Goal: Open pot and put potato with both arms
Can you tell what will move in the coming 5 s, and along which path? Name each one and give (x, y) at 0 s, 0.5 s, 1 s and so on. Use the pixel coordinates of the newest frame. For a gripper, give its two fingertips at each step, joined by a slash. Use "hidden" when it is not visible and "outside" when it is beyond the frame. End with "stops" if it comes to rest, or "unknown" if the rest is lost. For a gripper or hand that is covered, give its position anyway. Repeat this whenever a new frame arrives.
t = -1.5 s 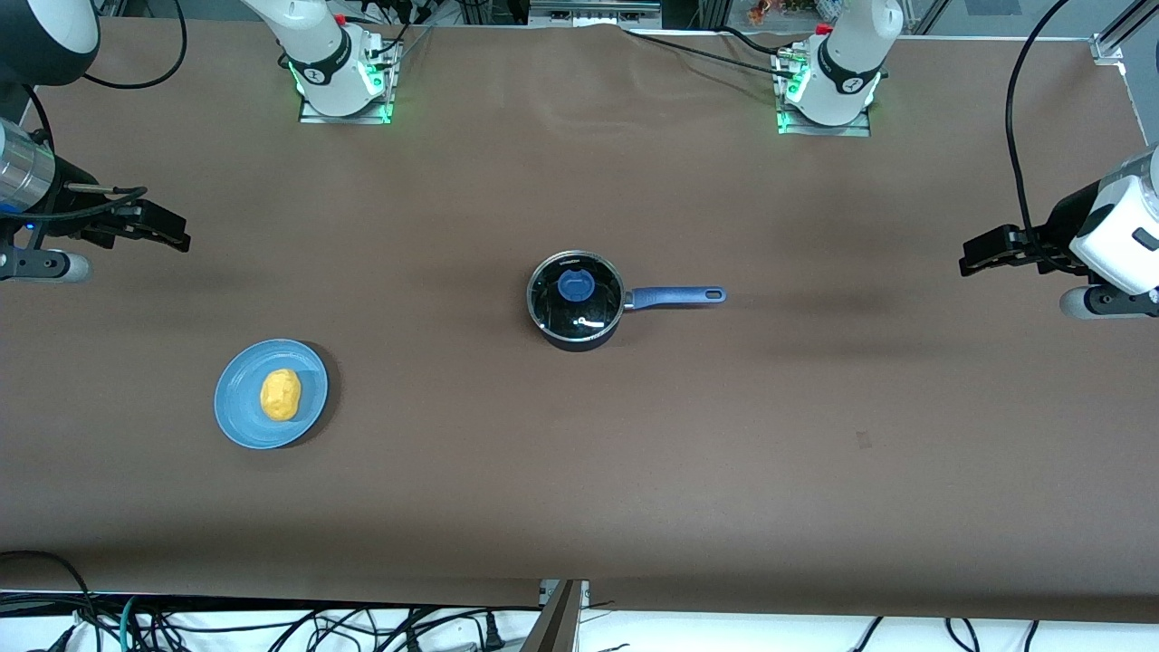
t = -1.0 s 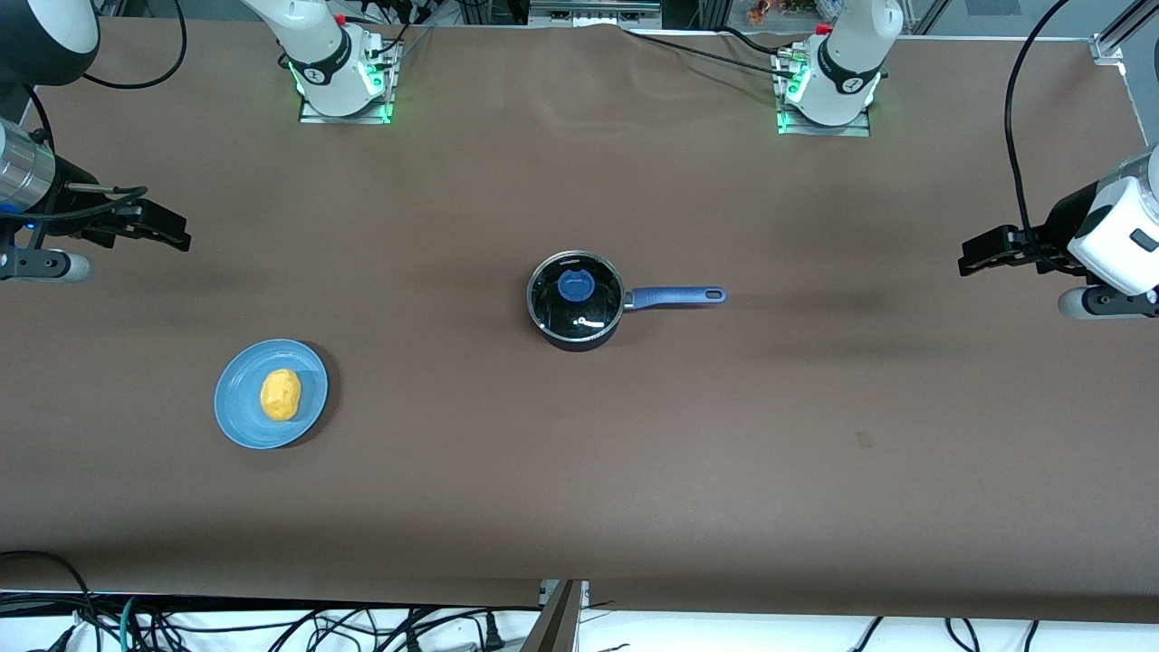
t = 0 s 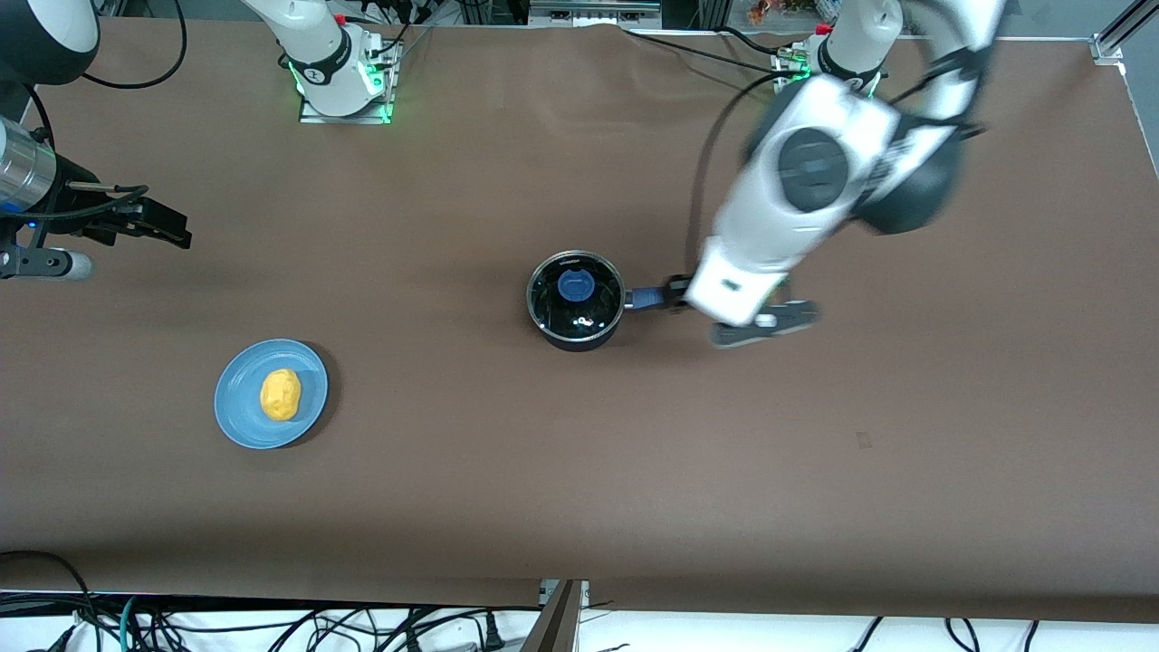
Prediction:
glass lid with blue knob: (576, 295) (576, 295) (576, 295) (576, 295) (576, 295) (576, 295) (579, 299) (687, 341) (832, 377) (893, 390) (891, 398)
robot's left gripper: (672, 307)/(730, 292) (580, 305)/(631, 290) (551, 286)/(600, 273) (546, 289)/(595, 277) (548, 292)/(597, 280) (555, 294)/(593, 284) (557, 296)/(591, 287) (647, 331)/(685, 326) (838, 371)/(878, 378) (888, 384)/(922, 394) (882, 394)/(915, 404)
robot's right gripper: (116, 239)/(185, 242) (116, 239)/(185, 242) (116, 239)/(185, 242) (116, 239)/(185, 242) (117, 238)/(185, 242) (118, 236)/(186, 240) (131, 232)/(198, 235) (149, 272)/(213, 275) (197, 365)/(254, 367) (251, 398)/(299, 399) (261, 394)/(292, 395)

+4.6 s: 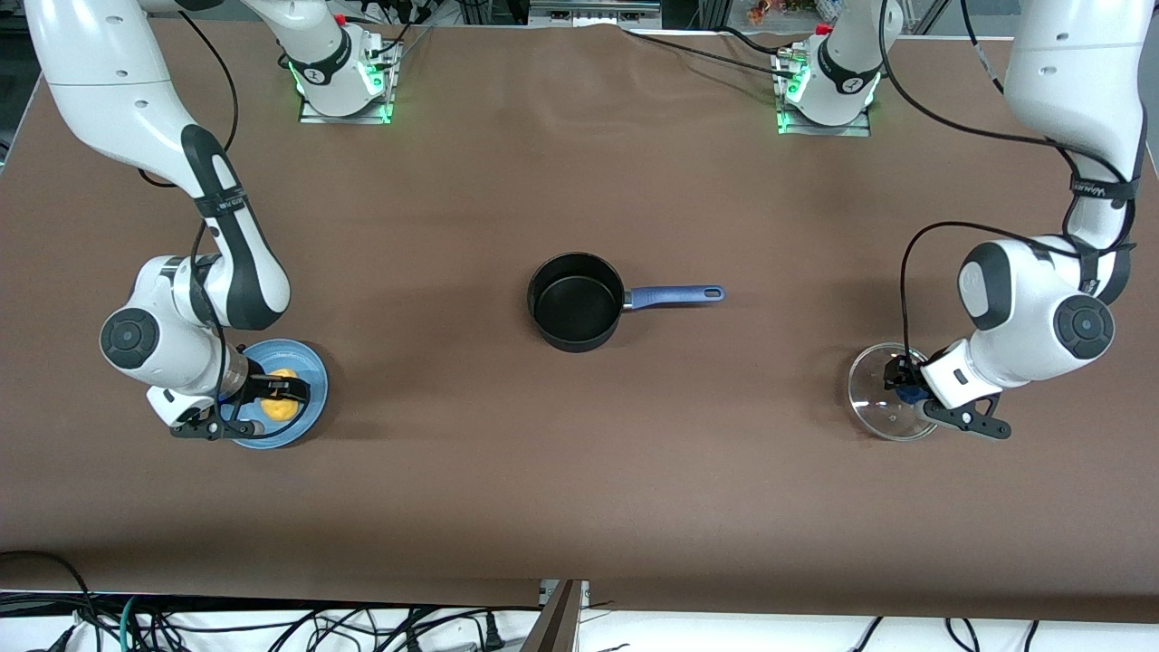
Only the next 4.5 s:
yellow potato: (279, 393) (277, 388) (397, 347) (514, 311) (572, 308) stops
robot's left gripper: (888, 386)/(922, 396) (881, 394)/(916, 404) (908, 362)/(960, 375) (967, 286)/(1030, 290) (989, 259)/(1058, 262) stops
robot's right gripper: (253, 397)/(300, 398) (261, 391)/(293, 392) (342, 337)/(376, 340) (510, 297)/(543, 300) (557, 302)/(587, 304) (554, 305)/(584, 307) (531, 322)/(582, 325) (375, 298)/(439, 297) (189, 273)/(258, 272) (117, 226)/(188, 227)

